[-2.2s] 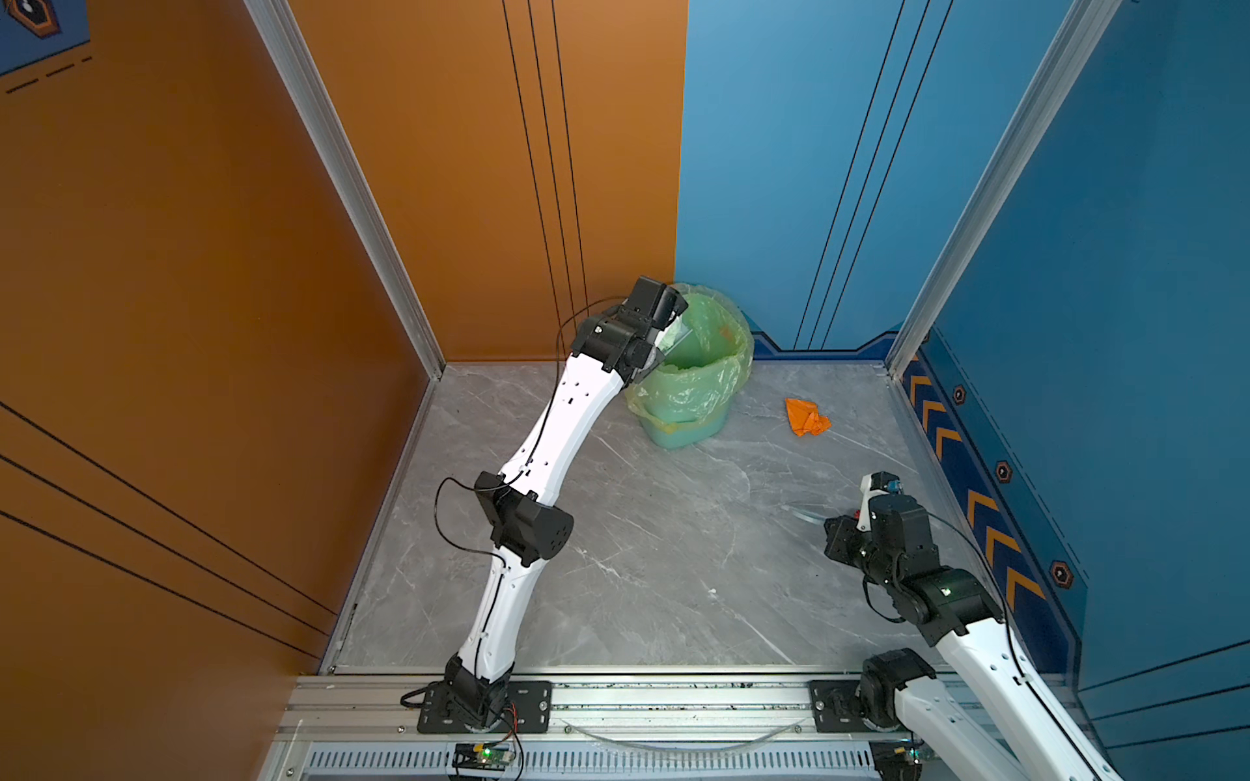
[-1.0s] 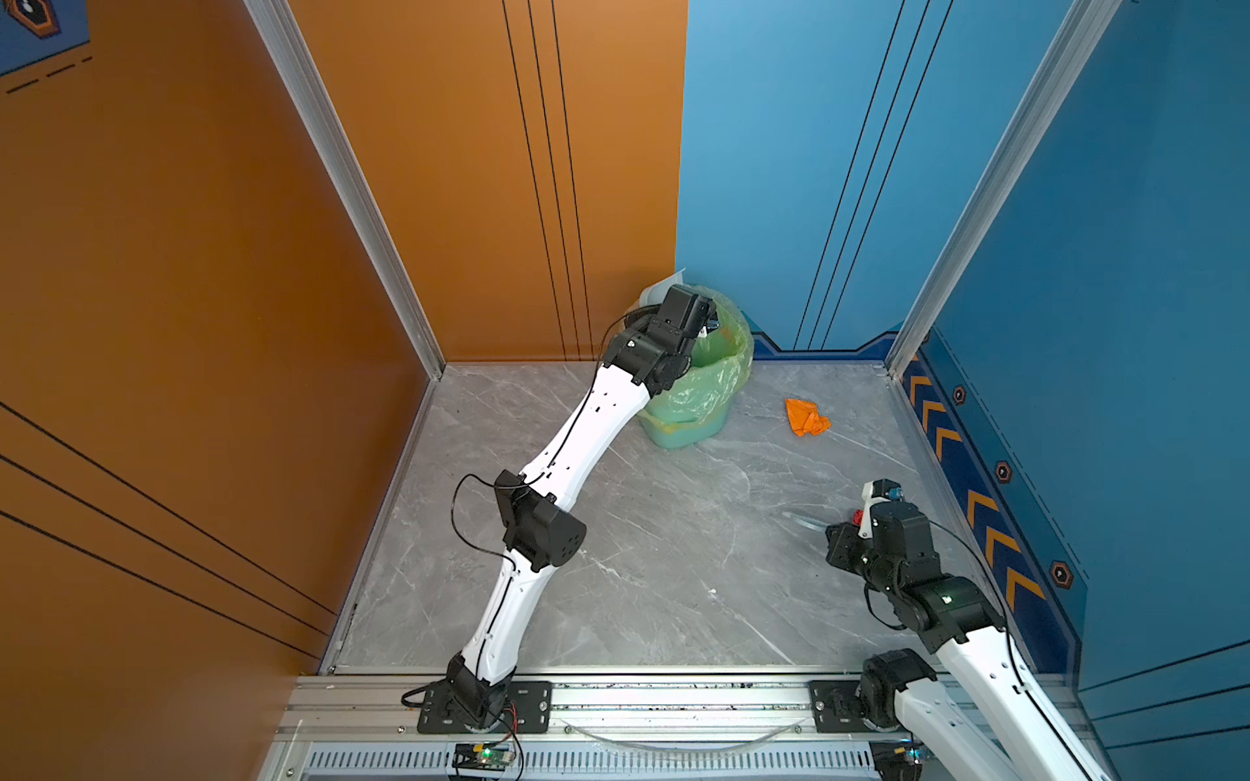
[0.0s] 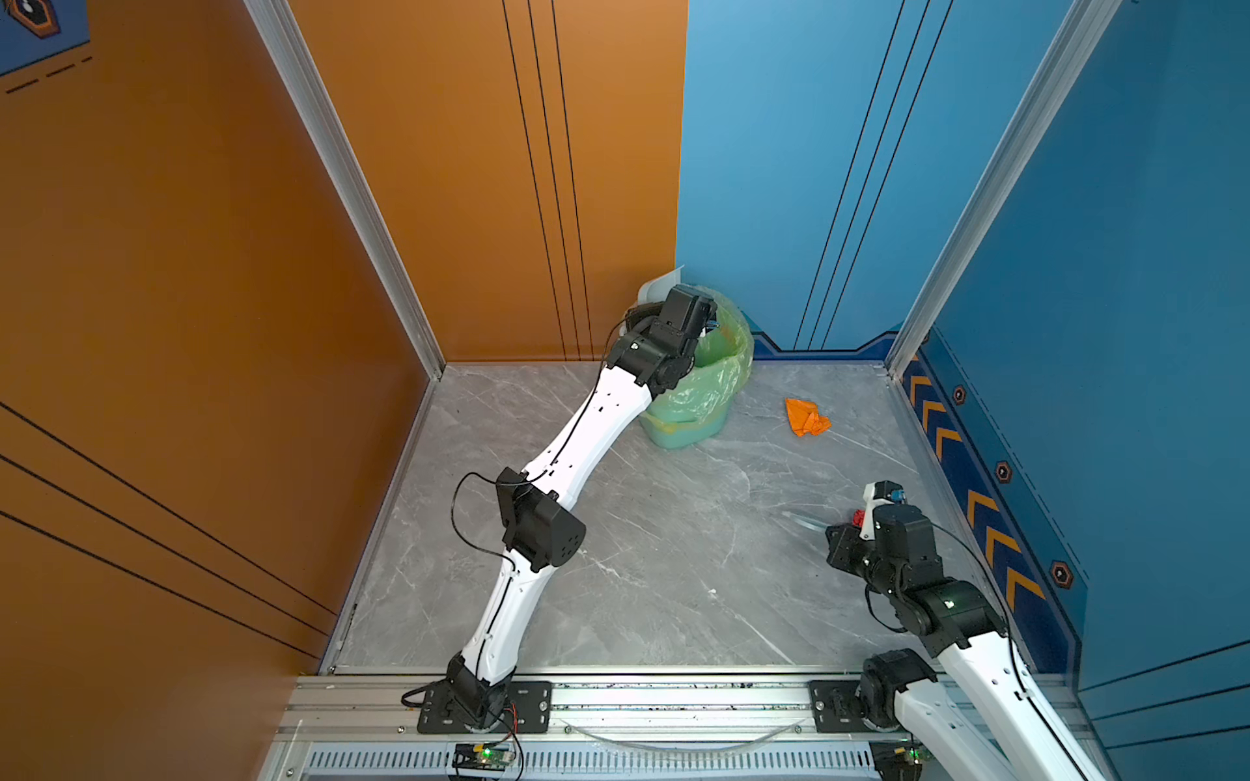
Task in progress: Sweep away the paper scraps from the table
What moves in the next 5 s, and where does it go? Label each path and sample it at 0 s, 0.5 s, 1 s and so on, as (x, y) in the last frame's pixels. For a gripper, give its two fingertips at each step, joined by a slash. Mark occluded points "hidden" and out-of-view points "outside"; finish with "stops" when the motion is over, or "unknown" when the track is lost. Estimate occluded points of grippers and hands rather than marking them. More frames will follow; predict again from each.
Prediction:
pale blue dustpan: (666, 301) (662, 275) (685, 314) (685, 370) (699, 427) (710, 470) (720, 500) (732, 527) stops
pale blue hand brush: (816, 523) (818, 525) (821, 524) (830, 519) (830, 507) (843, 483) (850, 452) (848, 422) (832, 405) (809, 404) (785, 419)
orange paper scrap: (805, 416) (805, 416) (805, 416) (805, 416) (805, 416) (805, 416) (805, 416) (805, 416) (804, 416) (801, 421) (791, 438)
robot's left gripper: (633, 312)/(635, 323) (626, 293)/(632, 304) (646, 344)/(653, 354) (647, 399)/(656, 408) (658, 459)/(668, 467) (674, 497)/(683, 504) (682, 524)/(690, 530) (699, 545)/(708, 552) (705, 552)/(713, 559) stops
robot's right gripper: (829, 531)/(837, 534) (830, 533)/(839, 536) (831, 532)/(839, 535) (836, 524)/(845, 527) (836, 510)/(844, 514) (839, 483)/(848, 486) (853, 453)/(862, 457) (853, 419)/(861, 423) (837, 399)/(844, 404) (812, 399)/(818, 403) (794, 417)/(800, 420)

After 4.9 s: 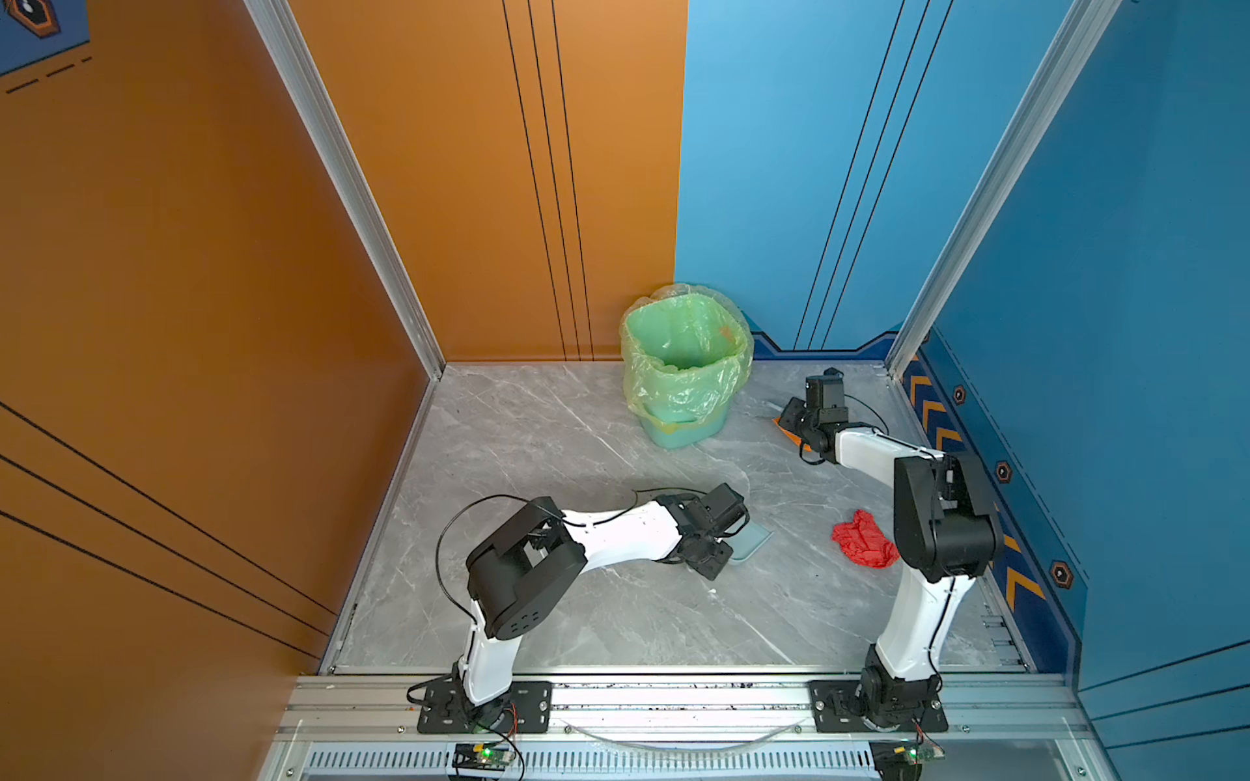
pale blue hand brush: (787, 412) (778, 449) (790, 462) (799, 479) (791, 509) (789, 530) (809, 503) (790, 507) (783, 527) (791, 530) (809, 506)
orange paper scrap: (793, 432) (782, 464) (763, 496) (762, 498) (747, 510) (744, 512) (744, 512) (744, 512) (747, 529) (747, 535) (749, 521)
robot's right gripper: (792, 411)/(798, 415) (784, 452)/(791, 455) (785, 468)/(791, 472) (803, 478)/(811, 482) (788, 509)/(797, 510) (795, 535)/(804, 536) (820, 496)/(828, 498) (786, 495)/(795, 496) (781, 525)/(789, 525) (790, 538)/(799, 538) (821, 506)/(829, 509)

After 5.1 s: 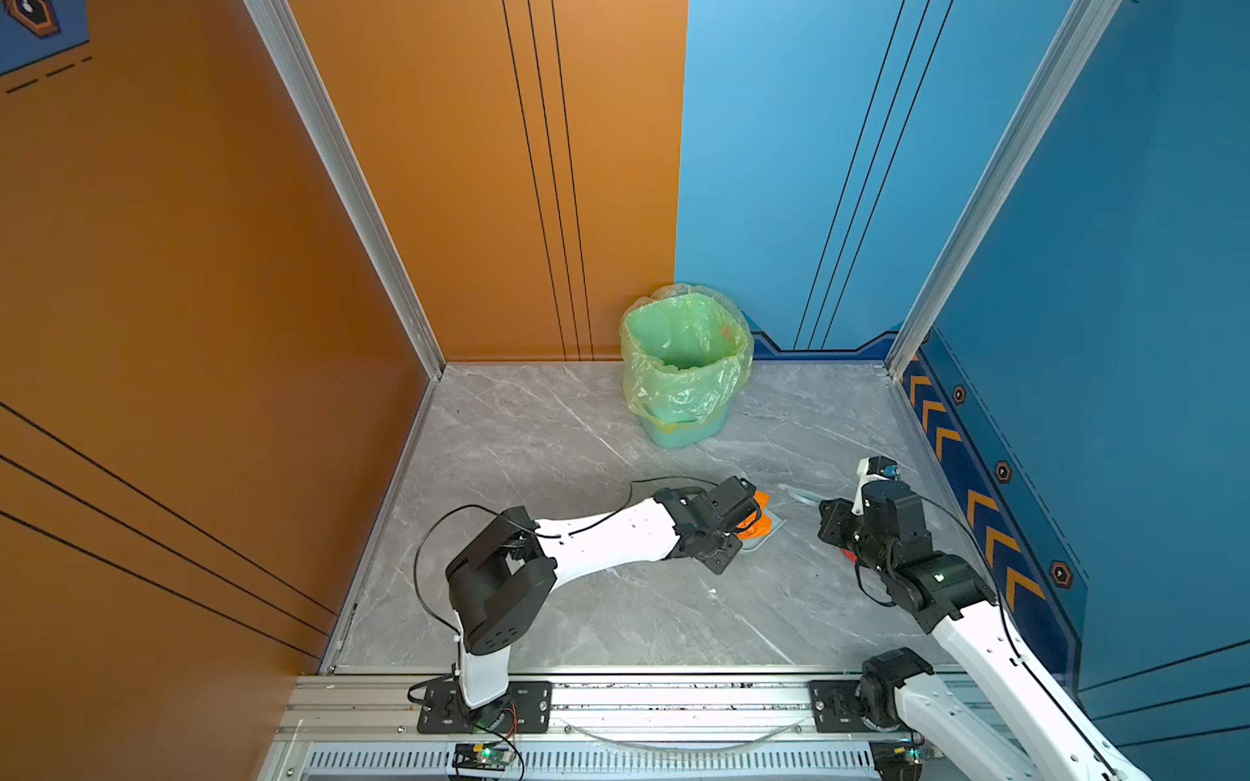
pale blue dustpan: (748, 523) (746, 494) (728, 459) (707, 396) (693, 351) (682, 323) (676, 308) (671, 306) (646, 301) (623, 296) (626, 314)
pale blue hand brush: (812, 500) (807, 502) (807, 508) (807, 512) (809, 514) (809, 514) (809, 514) (809, 515) (809, 515) (813, 516) (836, 519)
orange paper scrap: (750, 517) (746, 488) (727, 453) (707, 392) (693, 346) (685, 320) (689, 322) (704, 359) (699, 359) hidden hidden
robot's left gripper: (713, 542)/(722, 549) (704, 513)/(713, 520) (681, 478)/(690, 486) (661, 426)/(671, 434) (651, 382)/(661, 389) (642, 351)/(650, 359) (638, 333)/(645, 343) (633, 329)/(638, 339) (617, 324)/(622, 334) (596, 320)/(602, 330) (588, 344)/(598, 352)
robot's right gripper: (823, 505)/(831, 508) (819, 509)/(827, 513) (816, 512)/(823, 515) (813, 514)/(821, 518) (813, 518)/(821, 522) (815, 520)/(822, 523) (818, 518)/(825, 522) (819, 522)/(826, 526) (819, 523)/(827, 527) (820, 525)/(827, 529) (841, 522)/(849, 526)

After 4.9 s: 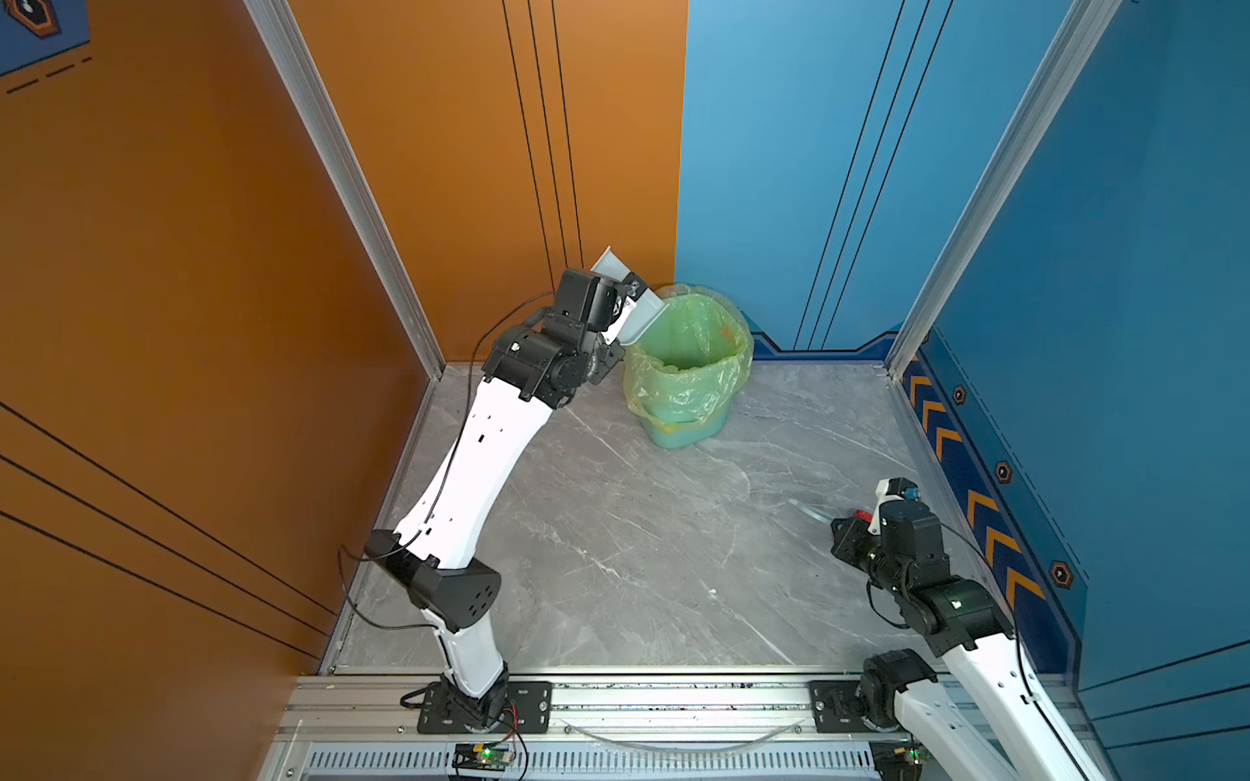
pale blue dustpan: (623, 295) (639, 392) (650, 445) (681, 494) (699, 535) (717, 553) (721, 556) stops
pale blue hand brush: (828, 519) (865, 515) (877, 523) (886, 534) (857, 541) (805, 523) (815, 493) (816, 496) (797, 504) (777, 518) (762, 537)
red paper scrap: (865, 539) (865, 539) (865, 539) (863, 538) (843, 534) (783, 517) (757, 507) (754, 506) (751, 510) (742, 521) (725, 542)
robot's left gripper: (587, 331)/(597, 339) (605, 427)/(615, 434) (619, 482)/(628, 487) (647, 529)/(657, 535) (664, 564)/(673, 571) (685, 574)/(693, 581) stops
robot's right gripper: (835, 523)/(843, 528) (872, 516)/(880, 522) (884, 525)/(893, 531) (898, 539)/(907, 546) (869, 554)/(877, 560) (812, 532)/(820, 537) (818, 484)/(826, 489) (828, 499)/(837, 503) (811, 505)/(820, 507) (788, 522)/(797, 523) (762, 543)/(771, 542)

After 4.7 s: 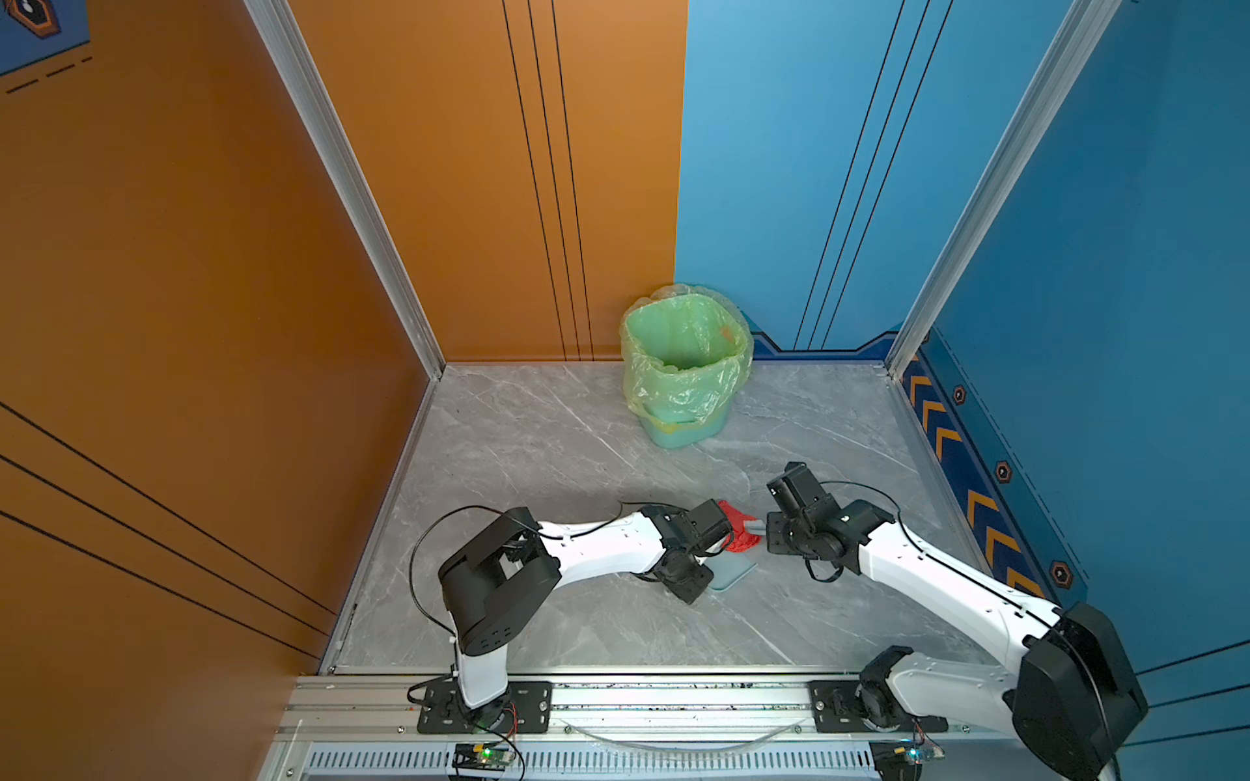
pale blue dustpan: (721, 562) (721, 562) (720, 558) (722, 543) (731, 516) (732, 479) (716, 429) (690, 379) (669, 342) (661, 320) (654, 320)
pale blue hand brush: (769, 525) (758, 545) (775, 519) (795, 515) (806, 523) stops
red paper scrap: (736, 527) (717, 553) (719, 547) (722, 534) (729, 510) (731, 472) (717, 424) (694, 378) (673, 342) (667, 320) (660, 318)
robot's left gripper: (684, 581)/(692, 588) (683, 580)/(691, 587) (682, 576)/(690, 583) (686, 557)/(694, 565) (686, 535)/(694, 543) (684, 494)/(692, 503) (668, 445)/(677, 453) (649, 402)/(659, 409) (636, 373)/(646, 377) (634, 349)/(644, 354) (623, 344)/(632, 349)
robot's right gripper: (777, 532)/(786, 533) (759, 542)/(768, 541) (783, 522)/(791, 522) (813, 521)/(821, 522) (816, 528)/(825, 530) stops

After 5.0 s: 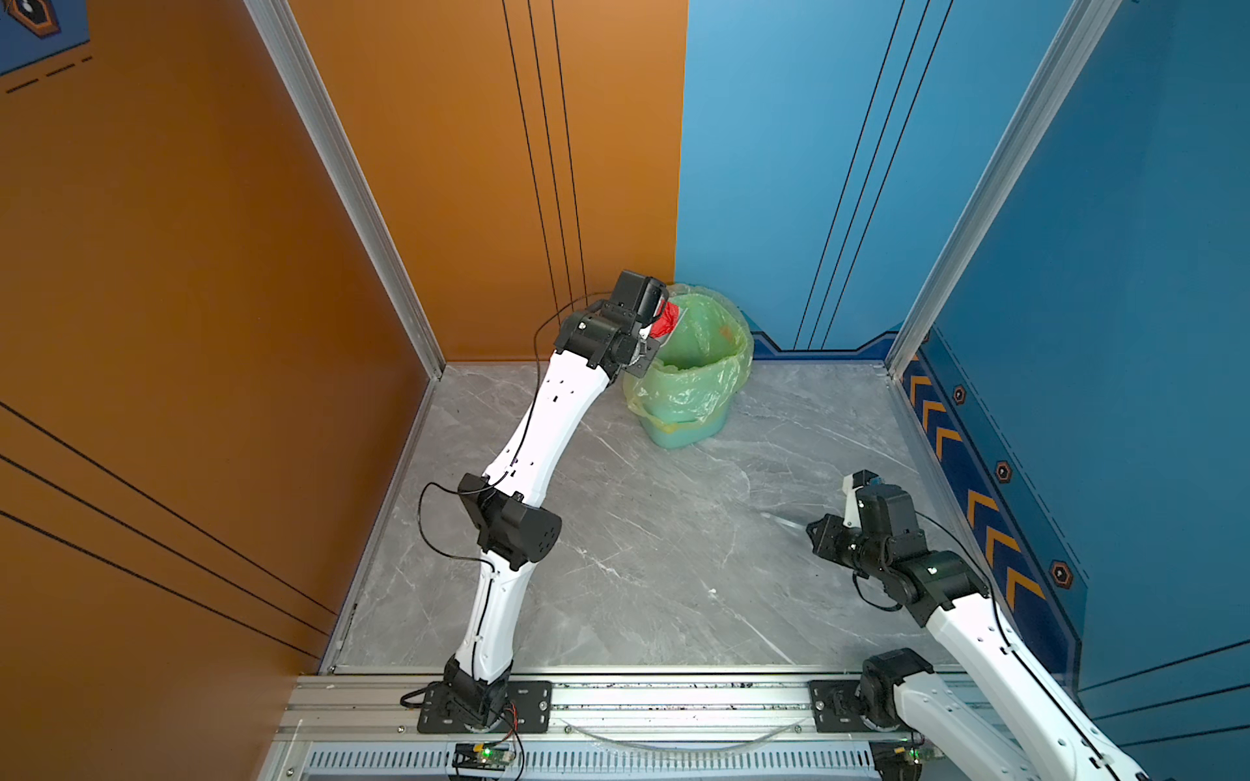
pale blue dustpan: (654, 320) (644, 307) (660, 297) (667, 300) (670, 308) (672, 309) (675, 307) (677, 303) (657, 270) (627, 294) (582, 359)
robot's left gripper: (623, 344)/(632, 349) (620, 337)/(628, 344) (639, 323)/(644, 332) (638, 319)/(642, 329) (640, 324)/(641, 334) (640, 320)/(640, 330) (645, 307)/(644, 317) (645, 305)/(644, 316) (628, 291)/(632, 302) (593, 321)/(602, 330) (554, 403)/(565, 408)

